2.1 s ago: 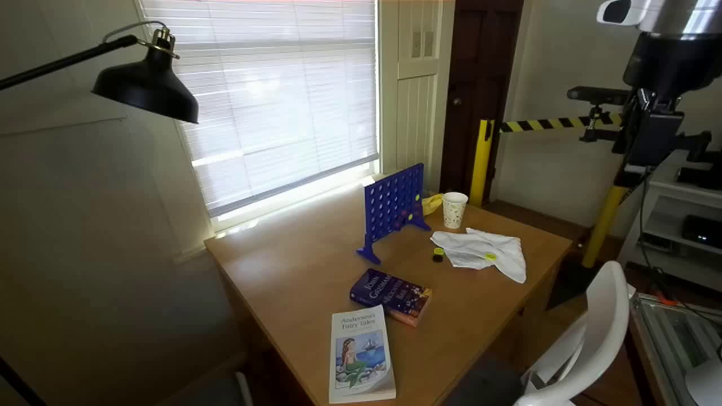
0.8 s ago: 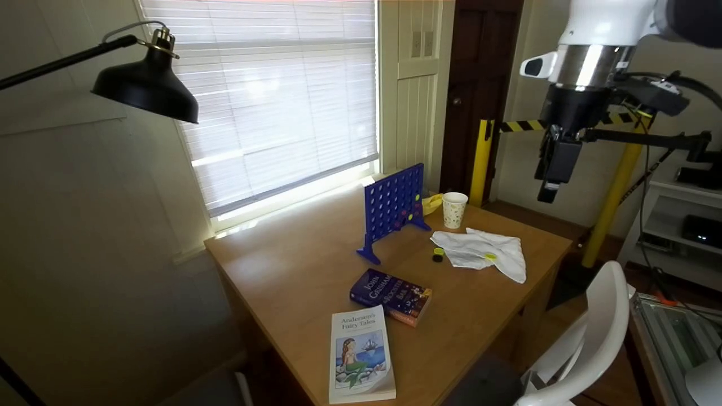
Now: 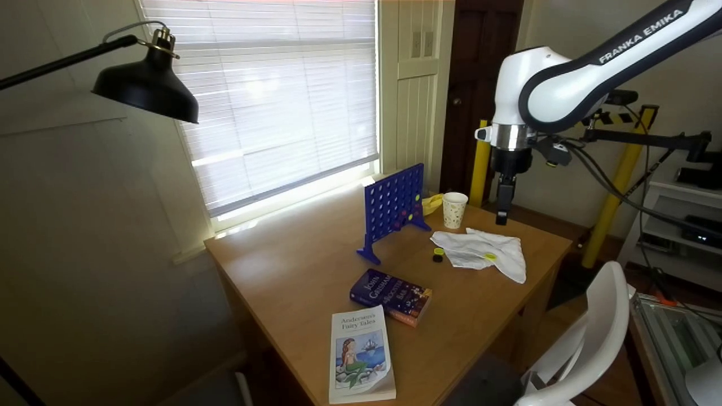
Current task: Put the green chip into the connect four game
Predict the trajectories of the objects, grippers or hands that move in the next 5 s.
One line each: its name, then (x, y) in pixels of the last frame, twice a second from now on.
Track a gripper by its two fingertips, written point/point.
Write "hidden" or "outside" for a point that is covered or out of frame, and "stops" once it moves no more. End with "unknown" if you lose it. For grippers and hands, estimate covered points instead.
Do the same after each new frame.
yellow-green chip: (491, 256) (491, 256) (491, 256) (491, 256) (491, 256) (491, 256) (491, 256) (491, 256) (490, 256) (487, 254) (474, 239)
gripper: (503, 206)/(501, 222) (499, 207)/(496, 223) (495, 222)/(493, 238) (484, 229)/(482, 244) (482, 233)/(481, 247) (483, 233)/(482, 247) (487, 240)/(486, 255) (488, 247)/(488, 258) (489, 249)/(489, 259) (490, 252)/(490, 258) (475, 232)/(474, 238)

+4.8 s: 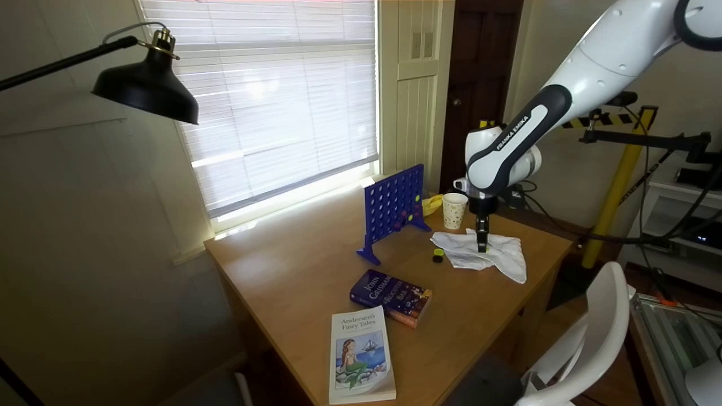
yellow-green chip: (483, 249) (460, 220) (436, 180) (415, 136) (409, 133) (410, 151) (411, 155) (412, 156) (412, 160) stops
gripper: (482, 243)/(482, 249) (460, 216)/(459, 221) (437, 176)/(433, 181) (413, 123)/(407, 126) (413, 135)/(407, 138) (415, 153)/(409, 156) (414, 152)/(408, 155) (416, 153)/(410, 156) (417, 157)/(411, 160) stops

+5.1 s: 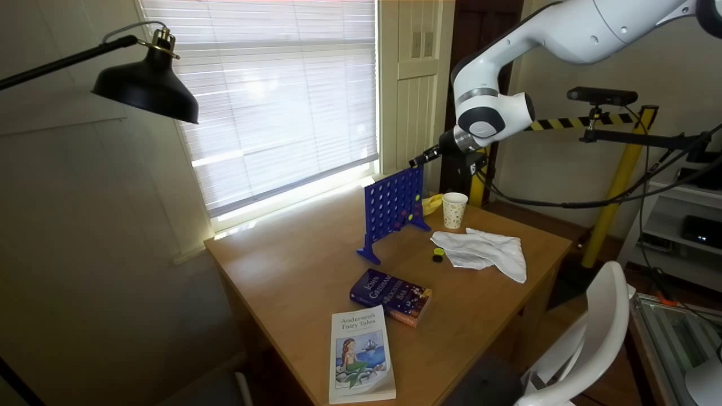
yellow-green chip: (412, 165) (411, 164) (411, 164) (410, 166) (410, 165) (410, 163) (409, 163) (409, 165) (408, 166) (408, 173) (410, 204)

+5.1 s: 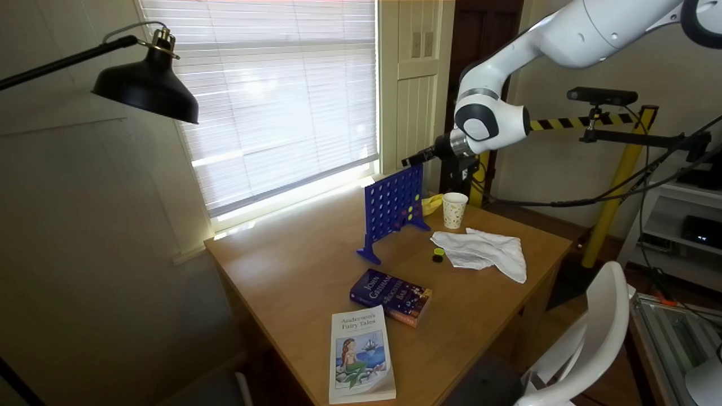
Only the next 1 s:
gripper: (417, 156)/(403, 164) (433, 139)/(419, 146) (464, 170)/(454, 182)

